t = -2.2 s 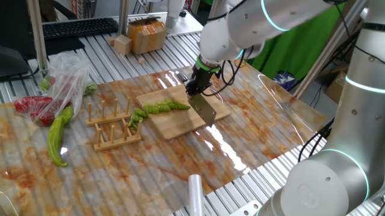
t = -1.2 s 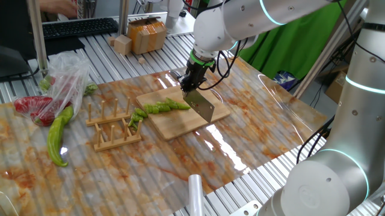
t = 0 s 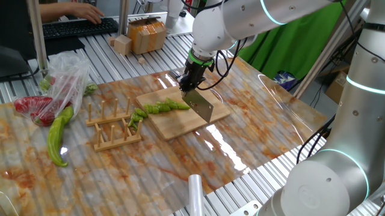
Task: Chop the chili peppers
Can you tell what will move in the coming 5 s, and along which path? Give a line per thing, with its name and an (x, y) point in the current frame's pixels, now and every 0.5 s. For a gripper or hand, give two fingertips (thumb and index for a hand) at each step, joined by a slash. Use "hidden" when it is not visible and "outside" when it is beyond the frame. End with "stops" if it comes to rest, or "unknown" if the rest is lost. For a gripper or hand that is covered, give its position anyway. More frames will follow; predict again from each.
steel cleaver: (196, 102) (194, 101) (185, 99) (175, 99) (169, 100) (168, 100) (169, 100) (168, 99) (156, 99) (140, 99) (132, 103)
human hand: (96, 23)/(103, 16) (90, 21)/(97, 14) (69, 19)/(75, 13) (57, 20)/(62, 14) (55, 19)/(59, 12) stops
gripper: (184, 95)/(184, 95) (182, 94)/(182, 94) (174, 91)/(174, 91) (162, 92)/(162, 92) (160, 93)/(160, 93) (159, 94)/(160, 94) (159, 94)/(159, 94) (159, 94)/(160, 94) (147, 94)/(147, 94) (128, 91)/(129, 91) (123, 93)/(123, 93)

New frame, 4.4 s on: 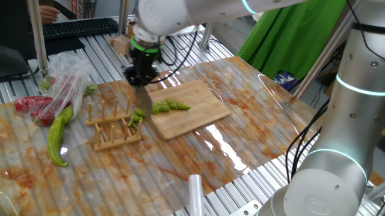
steel cleaver: (142, 98) (134, 102) (127, 107) (125, 111) (126, 113) (127, 111) (129, 114) (129, 118) (129, 119) (132, 124) (132, 127)
gripper: (134, 92)/(135, 92) (124, 91)/(124, 91) (121, 96)/(121, 96) (120, 99)/(120, 99) (119, 101)/(119, 101) (120, 99)/(121, 99) (122, 103)/(122, 102) (123, 107)/(123, 107) (123, 108)/(124, 108) (125, 112)/(126, 112) (124, 115)/(125, 115)

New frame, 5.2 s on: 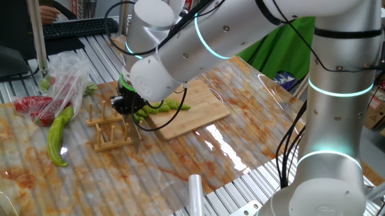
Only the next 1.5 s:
gripper: (125, 116)/(125, 116) (123, 117)/(126, 117) (120, 114)/(131, 113) (123, 105)/(134, 105)

